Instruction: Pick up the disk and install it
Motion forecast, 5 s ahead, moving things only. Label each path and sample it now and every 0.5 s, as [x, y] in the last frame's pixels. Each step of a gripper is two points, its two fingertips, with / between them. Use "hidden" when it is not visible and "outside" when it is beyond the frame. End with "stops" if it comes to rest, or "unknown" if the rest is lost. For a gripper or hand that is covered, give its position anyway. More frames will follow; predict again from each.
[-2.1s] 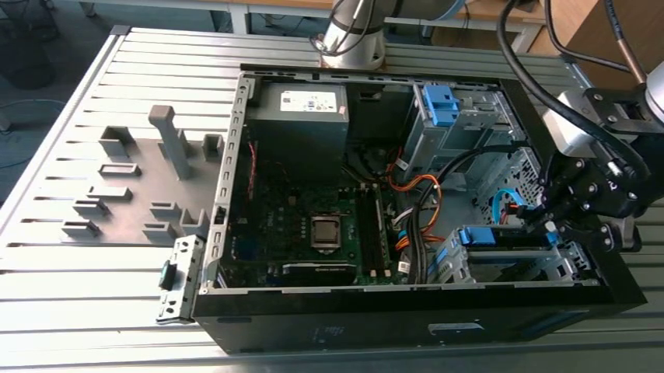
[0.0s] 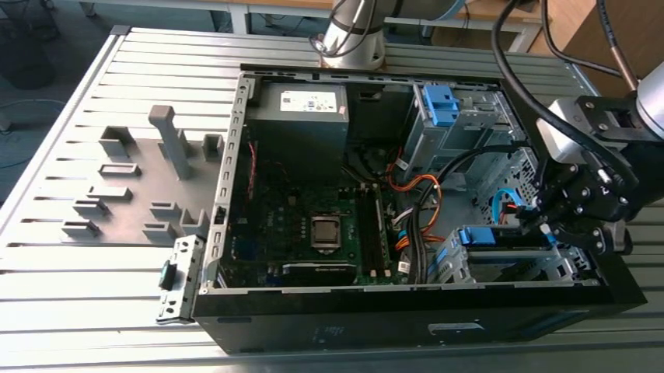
gripper: [531, 226]/[533, 231] [530, 227]/[532, 233] [529, 228]/[531, 233] [528, 228]/[530, 234] [529, 224]/[533, 235] [536, 217]/[540, 228] [541, 216]/[542, 216] [542, 216]/[542, 216] [542, 216]/[542, 216] [541, 215]/[542, 217] [539, 208]/[545, 225]

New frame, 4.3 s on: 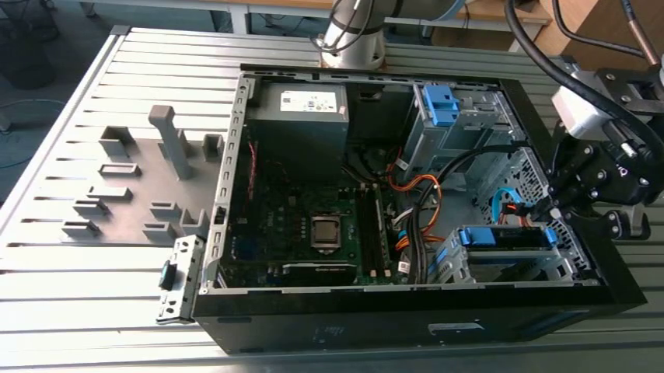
gripper: [542, 216]/[542, 216] [539, 211]/[544, 222] [539, 208]/[545, 225] [547, 200]/[554, 217] [543, 199]/[550, 216] [536, 196]/[543, 213] [534, 198]/[541, 215] [531, 203]/[538, 220] [530, 204]/[536, 221] [529, 204]/[536, 221] [531, 210]/[534, 215]

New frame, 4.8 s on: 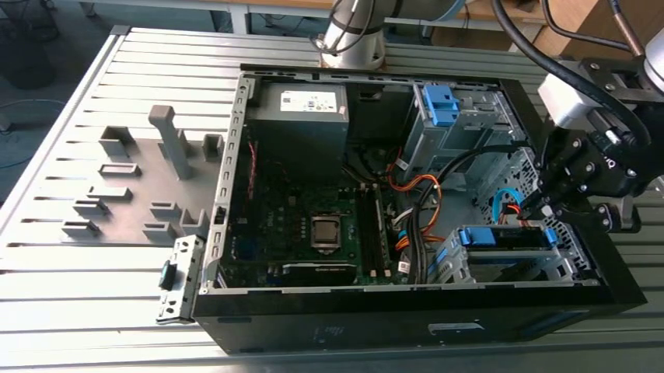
gripper: [531, 207]/[535, 217] [532, 210]/[534, 215] [531, 210]/[533, 215] [527, 211]/[529, 216] [525, 213]/[527, 218] [524, 218]/[526, 223] [523, 220]/[525, 225] [521, 222]/[523, 227] stops

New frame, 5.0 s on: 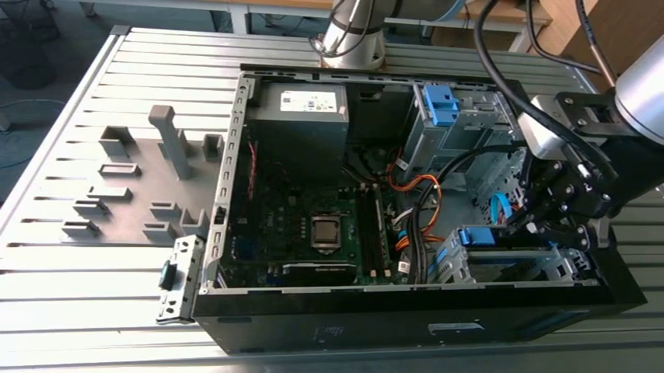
gripper: [518, 226]/[520, 231] [518, 227]/[520, 232] [516, 224]/[520, 235] [521, 220]/[525, 231] [526, 214]/[530, 225] [525, 218]/[525, 218] [522, 220]/[523, 220] [521, 223]/[521, 224] [519, 227]/[519, 227] [519, 228]/[519, 228] [526, 222]/[526, 222]

